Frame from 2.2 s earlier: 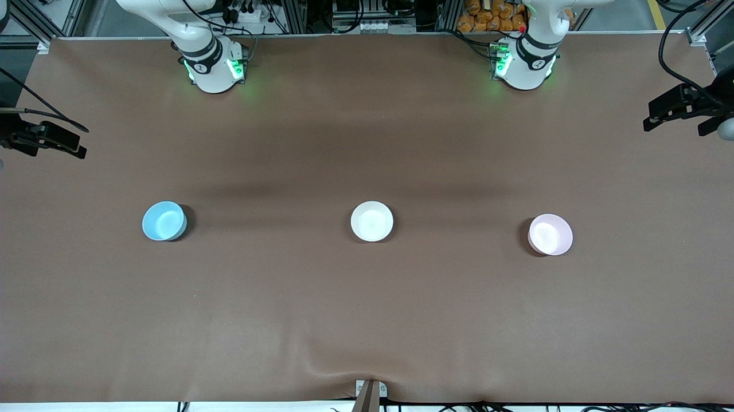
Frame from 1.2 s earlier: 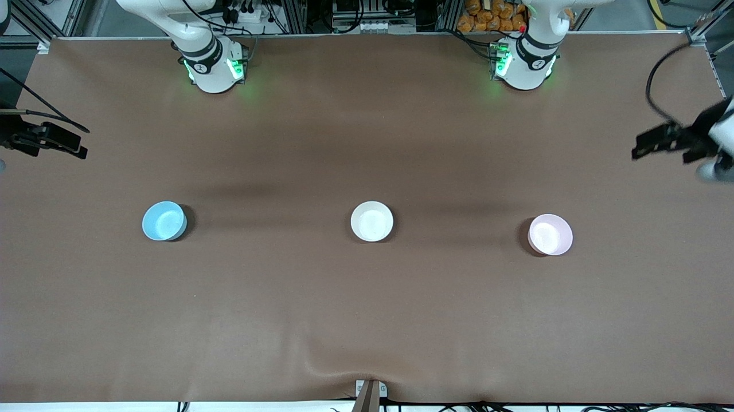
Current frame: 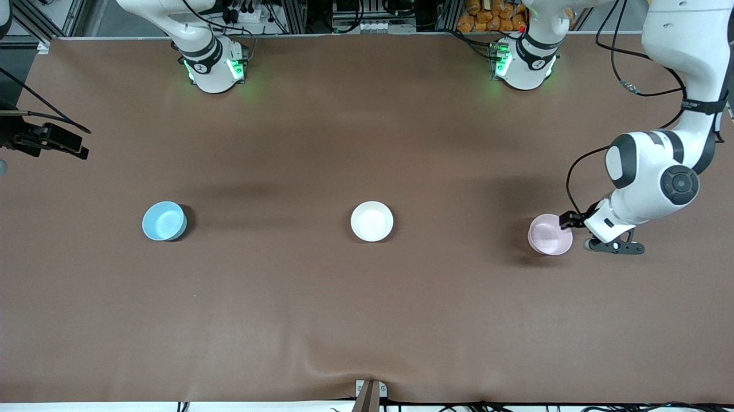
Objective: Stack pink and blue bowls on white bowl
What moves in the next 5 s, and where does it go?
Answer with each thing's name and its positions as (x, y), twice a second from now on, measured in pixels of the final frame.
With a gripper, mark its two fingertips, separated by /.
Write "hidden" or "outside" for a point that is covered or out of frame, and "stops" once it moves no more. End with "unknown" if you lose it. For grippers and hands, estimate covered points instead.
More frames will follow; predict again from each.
pink bowl: (550, 235) (546, 235) (542, 236) (531, 236) (478, 233) (425, 230) (378, 221) (371, 220) stops
robot's left gripper: (569, 224)/(597, 226) (565, 229)/(583, 230) (570, 231)/(577, 232) (559, 237)/(560, 237) (510, 241)/(511, 241) (451, 228)/(452, 228) (401, 216)/(402, 216) (396, 212)/(397, 212) (394, 217)/(395, 217) stops
robot's right gripper: (42, 153)/(86, 155) (45, 156)/(89, 158) (61, 159)/(102, 160) (82, 190)/(119, 192) (96, 211)/(131, 212) (110, 224)/(143, 225) (114, 230)/(145, 232) (132, 220)/(158, 223) (146, 213)/(165, 215) (154, 214)/(155, 214) (144, 218)/(145, 218)

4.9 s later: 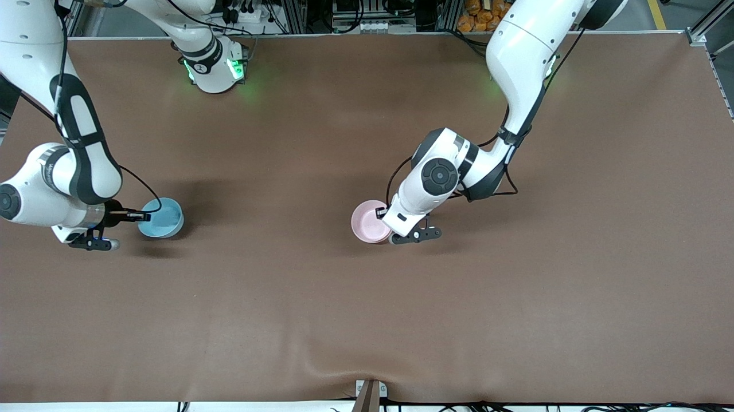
blue bowl: (161, 217) (150, 219) (152, 225) (161, 229) (208, 229) (278, 230) (327, 227) (360, 221) (369, 221) stops
robot's left gripper: (394, 216)/(397, 216) (385, 223)/(410, 217) (416, 239)/(449, 232) (477, 248)/(513, 242) (547, 228)/(589, 226) (605, 177)/(654, 175) (620, 135)/(672, 133) stops
robot's right gripper: (147, 217)/(147, 217) (137, 219)/(138, 219) (140, 226)/(140, 226) (145, 227)/(146, 227) (198, 225)/(199, 225) (269, 220)/(269, 220) (313, 221)/(313, 222) (348, 213)/(349, 213) (359, 211)/(359, 211) stops

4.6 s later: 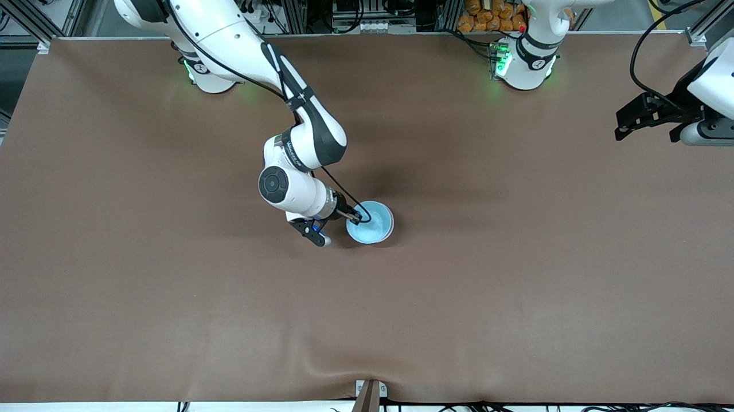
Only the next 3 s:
robot's left gripper: (618, 137)/(670, 137) (621, 137)/(673, 137) (638, 139)/(691, 136) (637, 139)/(689, 136) (635, 139)/(687, 136) (631, 138)/(683, 136) (629, 139)/(681, 137)
robot's right gripper: (356, 213)/(357, 214) (353, 209)/(359, 213) (312, 214)/(337, 227) (220, 226)/(252, 236) (188, 226)/(221, 236) (112, 199)/(147, 203) (82, 158)/(125, 156)

